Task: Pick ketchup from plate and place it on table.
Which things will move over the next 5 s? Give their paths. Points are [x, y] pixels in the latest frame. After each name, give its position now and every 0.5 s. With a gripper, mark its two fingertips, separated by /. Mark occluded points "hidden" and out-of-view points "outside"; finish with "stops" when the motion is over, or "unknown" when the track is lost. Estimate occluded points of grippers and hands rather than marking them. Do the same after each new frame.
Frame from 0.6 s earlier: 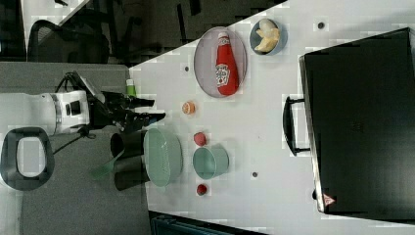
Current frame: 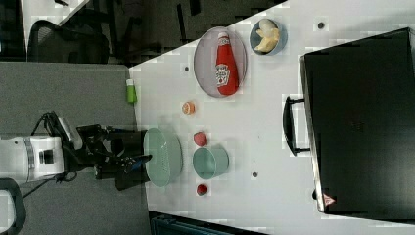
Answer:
red ketchup bottle: [226, 66] [226, 66] [226, 66] [226, 66] [226, 66] [226, 67] [225, 67] [226, 68] [213, 72] [197, 79] [175, 97]
black robot gripper: [142, 135]/[152, 157] [158, 119]/[172, 137] [174, 104]/[192, 118] [190, 93]/[206, 104] [206, 82]/[219, 89] [218, 74]/[229, 78] [226, 68]/[237, 71] [229, 68]/[237, 70] [217, 72]/[225, 75] [202, 80]/[210, 83] [182, 101]/[190, 104]

